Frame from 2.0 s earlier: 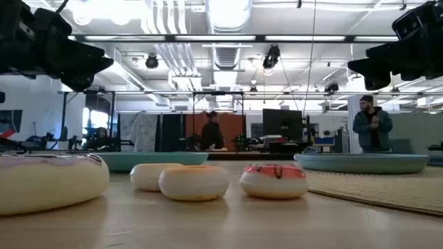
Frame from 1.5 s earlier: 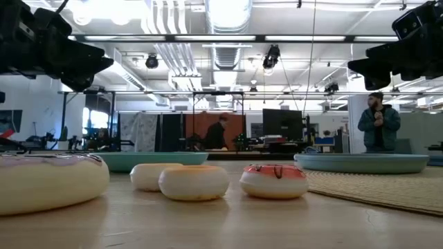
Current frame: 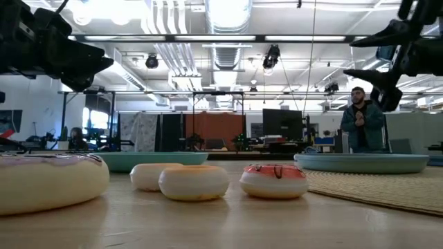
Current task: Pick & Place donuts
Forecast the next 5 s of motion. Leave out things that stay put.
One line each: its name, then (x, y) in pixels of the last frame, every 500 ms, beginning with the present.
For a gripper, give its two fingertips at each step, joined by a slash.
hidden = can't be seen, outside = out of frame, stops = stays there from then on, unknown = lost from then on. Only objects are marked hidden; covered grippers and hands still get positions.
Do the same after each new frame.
large pale green frosted donut: hidden hidden hidden hidden hidden hidden hidden hidden (419, 117) (373, 146) (383, 152)
robot's right gripper: (347, 49)/(343, 73) (343, 38)/(339, 61) (389, 35)/(389, 69) outside outside outside outside outside (389, 114)/(389, 115) (383, 153)/(383, 154) (389, 135)/(384, 139)

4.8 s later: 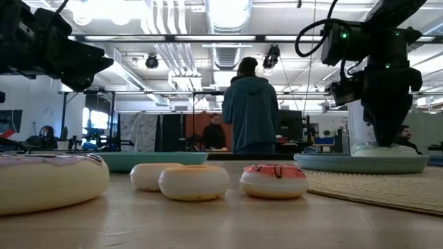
small blue frosted donut: hidden hidden hidden hidden hidden hidden hidden (263, 104) (231, 71) (213, 19) hidden
robot's left gripper: (109, 67)/(102, 61) (109, 67)/(102, 61) (109, 68)/(102, 62) (109, 68)/(102, 62) (109, 68)/(102, 62) (109, 68)/(102, 62) (109, 68)/(102, 62) (109, 68)/(102, 62) (110, 67)/(104, 61) (109, 22)/(104, 10) (105, 37)/(103, 26)
robot's right gripper: (387, 149)/(385, 152) (343, 103)/(341, 111) (310, 116)/(324, 118) (305, 146)/(318, 145) (304, 151)/(315, 150) (303, 159)/(313, 158) (303, 157)/(304, 157) (255, 100)/(255, 101) (235, 62)/(235, 63) (211, 30)/(212, 31) outside

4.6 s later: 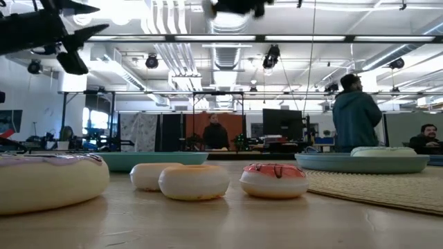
robot's left gripper: (109, 24)/(104, 12) (111, 36)/(109, 26) outside outside outside outside outside outside outside (178, 28)/(178, 28) (146, 113)/(146, 113)
robot's right gripper: (211, 9)/(211, 9) outside outside outside outside outside outside outside outside (211, 24)/(217, 25) (220, 31)/(226, 33)

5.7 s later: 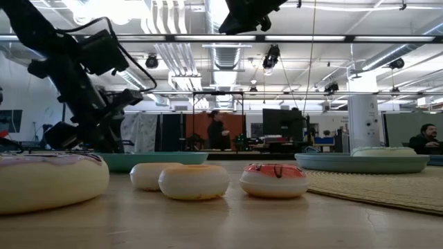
small red donut with chocolate drizzle: (274, 181) (274, 181) (274, 181) (274, 181) (274, 181) (274, 181) (271, 181) (266, 180) (261, 179) (204, 112) (188, 87)
robot's left gripper: (122, 157)/(124, 156) (112, 142)/(120, 139) (78, 115)/(81, 111) (27, 110)/(25, 104) (43, 110)/(40, 105) (68, 106)/(67, 101) (77, 102)/(76, 96) (77, 102)/(77, 97) (84, 98)/(84, 92) (145, 42)/(140, 39) (168, 62)/(163, 70)
robot's right gripper: (220, 33)/(226, 35) (221, 35)/(226, 37) (224, 41)/(229, 42) (228, 53)/(232, 58) (272, 65)/(275, 73) (288, 109)/(287, 119) (271, 155)/(268, 162) (263, 170)/(259, 176) (262, 179)/(262, 179) (192, 104)/(192, 104) (193, 91)/(193, 92)

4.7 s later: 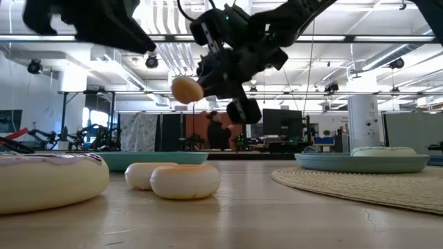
small red donut with chocolate drizzle: (187, 90) (188, 86) (183, 95) (178, 104) (168, 115) (137, 139) hidden hidden hidden hidden hidden
teal green plate: (145, 162) (145, 162) (145, 162) (145, 162) (145, 162) (145, 162) (140, 162) (132, 163) stops
robot's left gripper: (152, 47)/(146, 51) (174, 71)/(170, 79) (187, 75)/(183, 82) (187, 85)/(186, 87) (161, 108)/(161, 108) (124, 141)/(124, 141) (123, 146)/(119, 150) (100, 117)/(94, 115) outside outside (121, 113)/(121, 113)
robot's right gripper: (191, 95)/(191, 95) (192, 91)/(193, 92) (193, 93)/(193, 93) (189, 86)/(193, 95) (191, 73)/(202, 96) (205, 73)/(217, 93) (207, 76)/(218, 96) (209, 78)/(220, 98) (218, 87)/(230, 106) stops

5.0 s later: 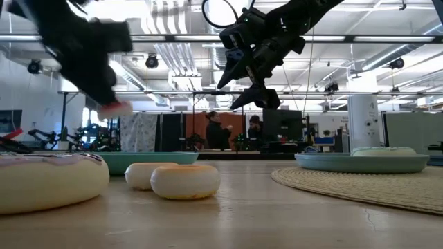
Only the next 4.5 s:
small orange-topped white donut: (186, 182) (186, 182) (186, 182) (186, 182) (186, 182) (186, 182) (196, 176) (208, 92) (206, 54) (199, 45)
robot's left gripper: (121, 113)/(121, 113) (145, 150)/(146, 150) (120, 98)/(118, 92) (91, 99)/(86, 93) (91, 108)/(86, 103) (91, 108)/(86, 102) (92, 108)/(88, 102) (119, 89)/(117, 85) (169, 27)/(172, 27) (183, 42)/(190, 40)
robot's right gripper: (220, 88)/(231, 107) (220, 86)/(231, 105) (233, 89)/(238, 111) (243, 130)/(232, 141) (223, 163)/(191, 146) (209, 188)/(185, 174) (200, 191)/(199, 190) (202, 86)/(202, 86) (204, 51)/(203, 51) (197, 43)/(197, 44)

